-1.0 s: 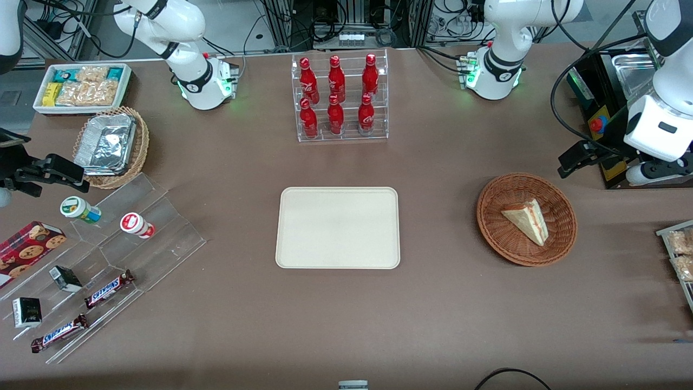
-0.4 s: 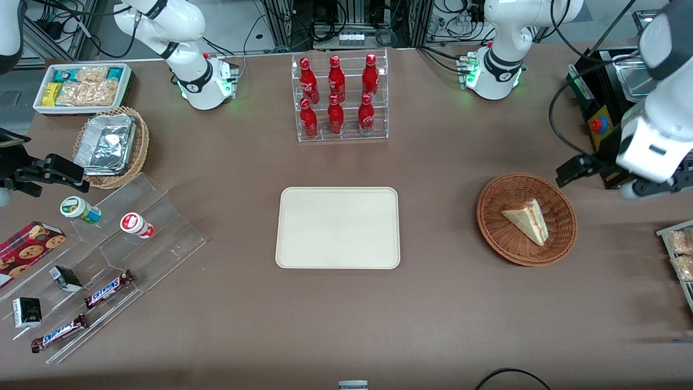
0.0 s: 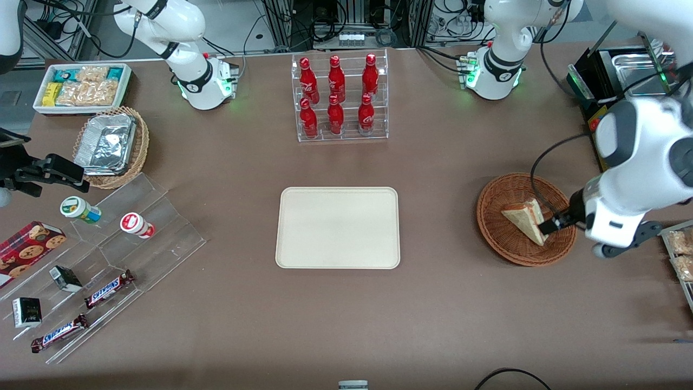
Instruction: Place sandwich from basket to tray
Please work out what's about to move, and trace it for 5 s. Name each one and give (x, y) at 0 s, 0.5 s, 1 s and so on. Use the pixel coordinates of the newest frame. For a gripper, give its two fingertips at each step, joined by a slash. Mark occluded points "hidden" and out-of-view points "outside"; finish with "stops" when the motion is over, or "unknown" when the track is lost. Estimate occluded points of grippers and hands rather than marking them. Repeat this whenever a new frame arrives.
triangular sandwich: (527, 221) (527, 221) (527, 221) (527, 221) (528, 221) (530, 221) (531, 221) (506, 220) (464, 217) (422, 215) (388, 224)
gripper: (542, 229)/(573, 212) (524, 235)/(544, 212) (521, 221)/(539, 197) (520, 215)/(537, 192) (526, 217)/(541, 194) (525, 218)/(536, 199) (528, 215)/(531, 210) (524, 201)/(528, 197) (476, 187)/(481, 184) (422, 193)/(428, 192) (390, 207)/(395, 206)

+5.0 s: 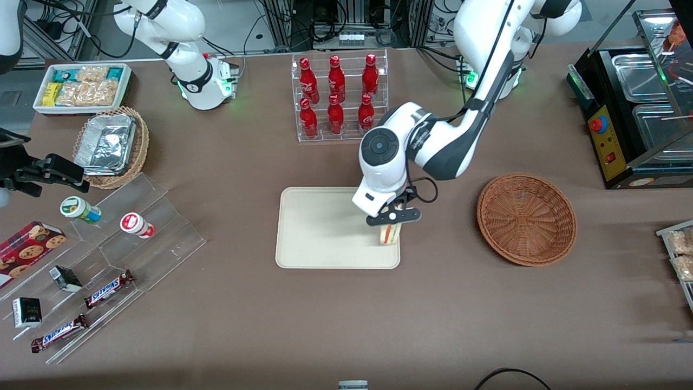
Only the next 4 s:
triangular sandwich: (389, 223) (381, 234) stops
gripper: (390, 206)/(395, 206) (382, 219)/(387, 218) (377, 219)/(381, 218) (366, 222)/(389, 217) (366, 214)/(401, 205) (415, 191)/(456, 180) (507, 178)/(553, 170) (551, 184)/(594, 177) (567, 189)/(609, 180)

